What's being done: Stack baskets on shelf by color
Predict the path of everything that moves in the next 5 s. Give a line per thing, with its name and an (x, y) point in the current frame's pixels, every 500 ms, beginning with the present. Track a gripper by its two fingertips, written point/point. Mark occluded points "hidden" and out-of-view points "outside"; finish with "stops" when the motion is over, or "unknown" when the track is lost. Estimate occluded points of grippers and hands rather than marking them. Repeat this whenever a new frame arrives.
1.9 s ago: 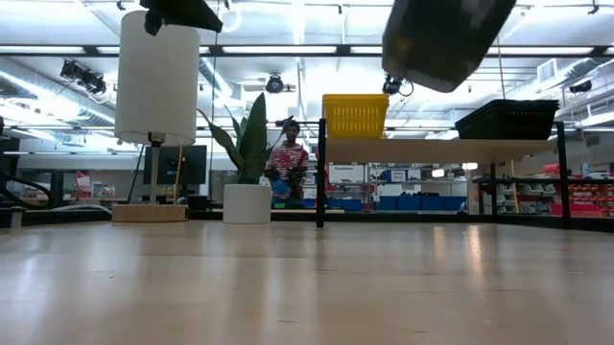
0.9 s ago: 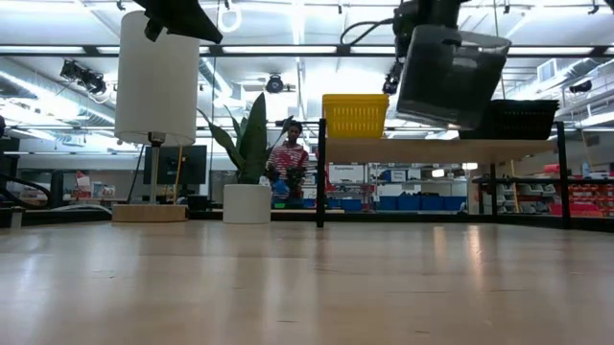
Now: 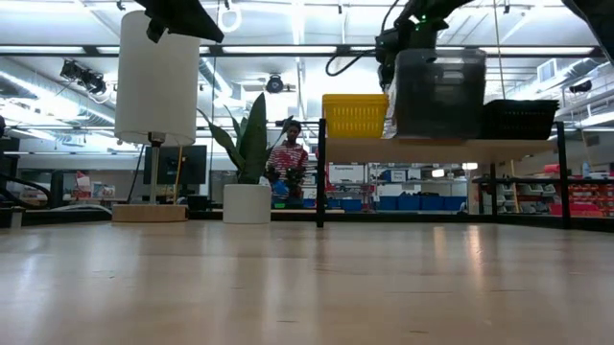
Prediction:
robot's left gripper: (223, 38)/(223, 37) (223, 38)/(223, 37) (222, 38)/(223, 37) (221, 32)/(222, 31) (213, 53)/(213, 52) (196, 62)/(196, 61) (178, 68)/(178, 68) (171, 52)/(171, 52) stops
robot's right gripper: (413, 124)/(412, 125) (407, 128)/(405, 129) (402, 128)/(399, 128) (401, 120)/(400, 119) (396, 72)/(398, 73) (384, 0)/(386, 12) outside outside outside outside/(441, 3) (470, 38)/(467, 46)

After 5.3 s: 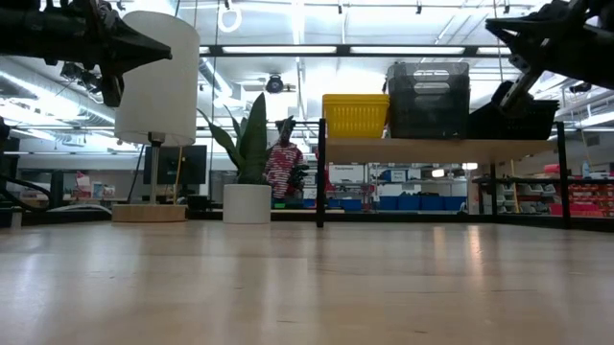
robot's right gripper: (482, 26)/(482, 27) (485, 67)/(481, 71) stops

